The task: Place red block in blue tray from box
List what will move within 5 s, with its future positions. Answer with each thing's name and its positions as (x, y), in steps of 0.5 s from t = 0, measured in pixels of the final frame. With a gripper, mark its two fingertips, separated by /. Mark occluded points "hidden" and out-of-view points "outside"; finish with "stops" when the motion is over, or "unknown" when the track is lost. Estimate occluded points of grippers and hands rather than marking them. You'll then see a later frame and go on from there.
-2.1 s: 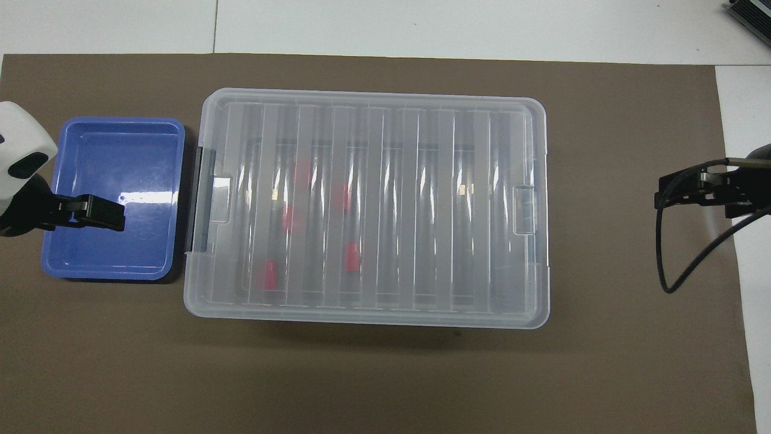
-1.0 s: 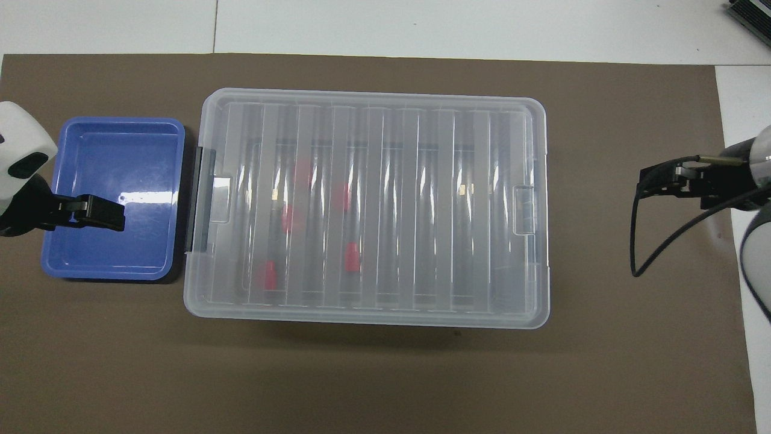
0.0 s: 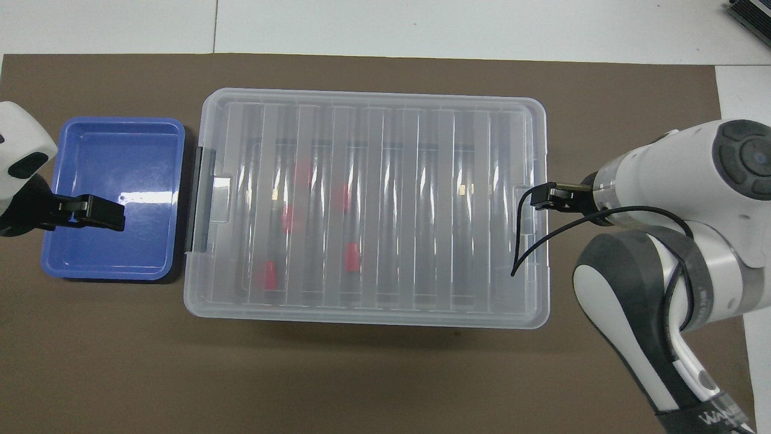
clear plastic lid: (371, 207) (371, 207) (377, 208) (412, 209) (455, 209) (488, 210) (496, 211) stops
robot's left gripper: (117, 222)/(52, 222) (117, 222)/(52, 222) (117, 222)/(52, 222) (117, 222)/(52, 222) (117, 222)/(52, 222) (119, 222)/(54, 222) (138, 213)/(73, 219) (215, 201)/(155, 212) (285, 193)/(238, 210) (297, 202)/(255, 217) (309, 209)/(268, 222)
robot's right gripper: (589, 213)/(541, 204) (577, 223)/(531, 216) (582, 222)/(536, 218) (626, 215)/(580, 215) (662, 211)/(615, 217) (699, 211)/(653, 219) (704, 210)/(656, 219) (705, 208)/(651, 209) (722, 200)/(660, 193) (716, 197)/(652, 188) (717, 201)/(653, 192)

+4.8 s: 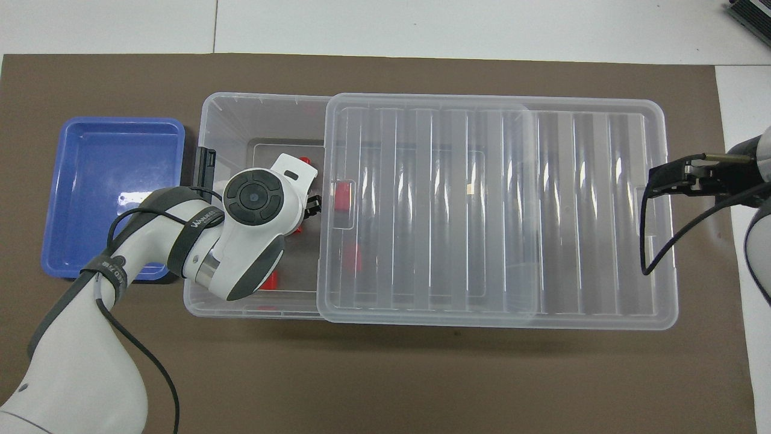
clear plastic lid: (496, 211) (496, 211) (496, 211) (496, 211) (496, 211) (496, 211) (496, 211) (496, 211) (496, 211) (480, 210) (433, 210)
red block: (290, 219) (290, 219) hidden (258, 203) (219, 201) (98, 195) (55, 189) (84, 195) (111, 198) (117, 201) (117, 201)
robot's left gripper: (308, 209)/(268, 223) (307, 213)/(268, 224) (295, 218)/(280, 222) (283, 205)/(267, 210) (231, 196)/(212, 201) (118, 190)/(96, 192) (59, 188)/(39, 187) (94, 197)/(77, 195) (118, 197)/(102, 196) (123, 201)/(108, 200) (124, 201)/(109, 200)
robot's right gripper: (716, 200)/(652, 192) (717, 201)/(654, 191) (722, 204)/(657, 194) (722, 205)/(658, 195) (724, 205)/(659, 195) (716, 197)/(675, 190) (693, 200)/(693, 200) (697, 209)/(696, 209) (688, 211)/(688, 211) (658, 207)/(658, 207) (614, 206)/(613, 206)

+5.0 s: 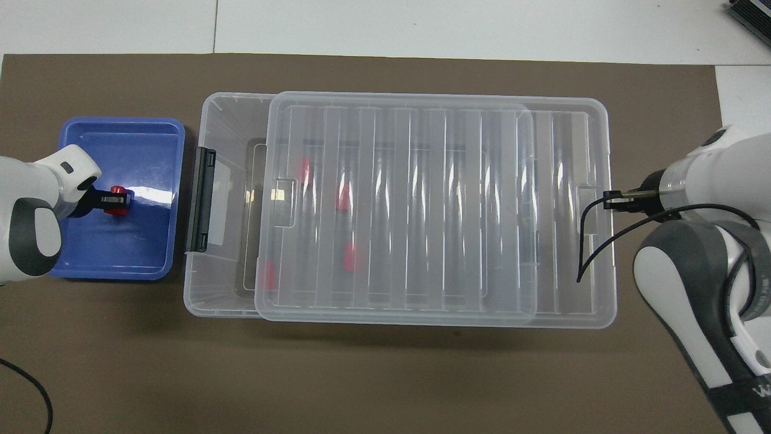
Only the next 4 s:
clear plastic lid: (436, 210) (384, 209) (367, 208) stops
robot's left gripper: (124, 201)/(109, 200) (125, 201)/(109, 201) (126, 202)/(109, 201) (113, 192)/(65, 190) (87, 199)/(29, 193) (133, 197)/(75, 186) (102, 215)/(34, 205) (95, 223)/(25, 212) (96, 223)/(27, 212)
robot's right gripper: (616, 206)/(616, 206) (566, 211)/(565, 211) (551, 214)/(551, 214) (614, 211)/(602, 211) (711, 209)/(652, 203) (746, 193)/(677, 185) (752, 199)/(683, 191) (750, 208)/(680, 200) (749, 208)/(680, 201)

